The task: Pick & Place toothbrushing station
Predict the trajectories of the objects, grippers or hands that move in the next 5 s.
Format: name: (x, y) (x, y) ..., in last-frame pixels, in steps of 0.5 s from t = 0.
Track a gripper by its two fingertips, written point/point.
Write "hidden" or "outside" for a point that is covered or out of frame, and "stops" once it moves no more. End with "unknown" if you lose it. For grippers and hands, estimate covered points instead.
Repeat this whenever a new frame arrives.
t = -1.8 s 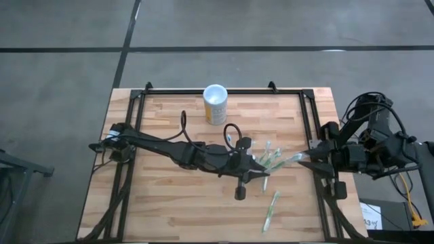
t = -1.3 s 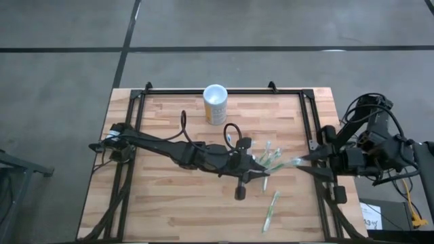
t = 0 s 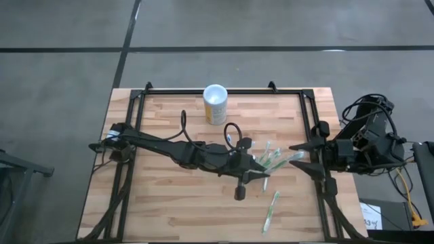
green toothbrush: (284, 163) (285, 163) (285, 163) (284, 163) (284, 163) (284, 163) (284, 163) (282, 161) (278, 157) (272, 157) (271, 155)
robot's left gripper: (268, 169)/(268, 172) (268, 169)/(268, 172) (268, 169)/(268, 172) (268, 169)/(268, 172) (268, 169)/(268, 172) (268, 170)/(268, 172) (268, 168)/(268, 174) (265, 169)/(265, 175) (252, 149)/(253, 155) (245, 141)/(245, 147) (234, 122)/(236, 127)
robot's right gripper: (290, 161)/(289, 149) (289, 157)/(289, 154) (289, 156)/(289, 156) (289, 156)/(289, 156) (289, 156)/(289, 156) (289, 156)/(289, 156) (289, 156)/(289, 156) (289, 156)/(289, 156) (288, 151)/(288, 151) stops

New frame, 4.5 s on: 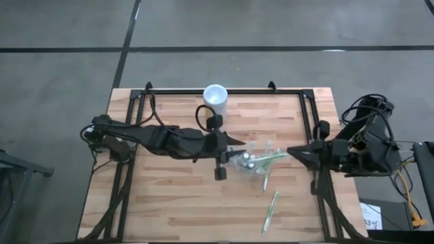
green toothbrush: (272, 157) (271, 155) (275, 159) (276, 166) (274, 167) (270, 166) (267, 164) (268, 163) (269, 162) (270, 160) (271, 159)
robot's left gripper: (245, 141)/(245, 147) (234, 122)/(236, 127) (221, 108)/(225, 112) stops
robot's right gripper: (287, 150)/(287, 149) (287, 148)/(287, 148) (284, 149)/(284, 149) (283, 158)/(283, 158) (279, 157)/(279, 157) (270, 160)/(270, 160) (267, 164)/(267, 163) (266, 162)/(266, 161) (264, 163)/(265, 162) (262, 164)/(265, 160) (263, 156)/(267, 151)

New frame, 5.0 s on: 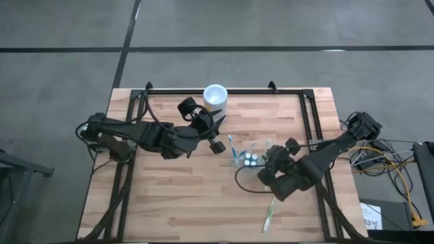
robot's right gripper: (263, 156)/(267, 151) (267, 142)/(272, 137) (282, 134)/(285, 130) (286, 128)/(289, 125) (285, 130)/(287, 127) (285, 130)/(287, 127) (285, 130)/(287, 127) (285, 129)/(287, 127) (285, 130)/(287, 127) (285, 131)/(286, 129) (284, 146)/(285, 144)

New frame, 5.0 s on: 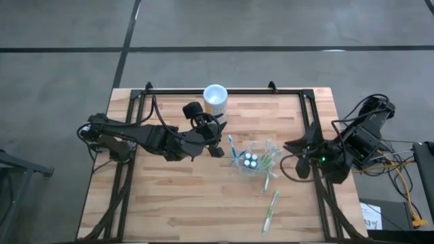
robot's left gripper: (222, 113)/(226, 120) (222, 112)/(225, 120) (222, 113)/(226, 121) (216, 129)/(219, 136) (213, 131)/(215, 138) (213, 132)/(215, 139) (213, 132)/(215, 139) (210, 123)/(214, 129) (233, 138)/(237, 145) (223, 134)/(227, 135) (231, 153)/(234, 154)
robot's right gripper: (284, 146)/(285, 144) (293, 181)/(293, 178) (302, 210)/(302, 207) (300, 213)/(300, 211) (289, 187)/(290, 186) (294, 171)/(296, 169) (295, 144)/(295, 143) (304, 120)/(304, 118) (308, 112)/(309, 110) stops

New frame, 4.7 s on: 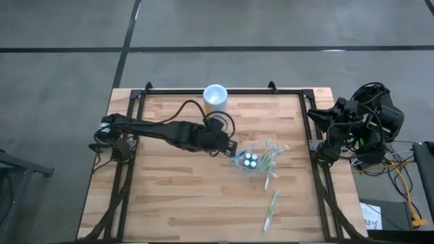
robot's left gripper: (225, 138)/(228, 139) (235, 159)/(238, 161) (228, 155)/(231, 156) (230, 158)/(233, 159) (228, 159)/(231, 160) (227, 159)/(230, 160) (226, 159)/(229, 160) (231, 151)/(234, 152) (226, 155)/(229, 156) (228, 156)/(231, 157) (234, 153)/(237, 155)

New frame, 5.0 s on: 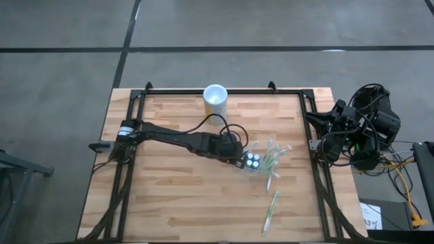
green toothbrush: (275, 157) (275, 157) (275, 158) (271, 157) (267, 157) (264, 157) (264, 157) (263, 156) (256, 152) (249, 154) (249, 154)
clear toothbrush holder: (253, 164) (253, 164) (252, 164) (249, 164) (245, 164) (242, 163) (242, 163) (242, 163) (237, 162) (229, 164) (229, 164)
robot's left gripper: (234, 153)/(237, 155) (232, 157)/(235, 158) (227, 157)/(230, 158) (225, 156)/(228, 158) (215, 155)/(218, 157) (219, 155)/(222, 157) (226, 154)/(229, 156) (220, 158)/(223, 160) (215, 159)/(218, 161) (206, 158)/(209, 160) (215, 153)/(218, 155)

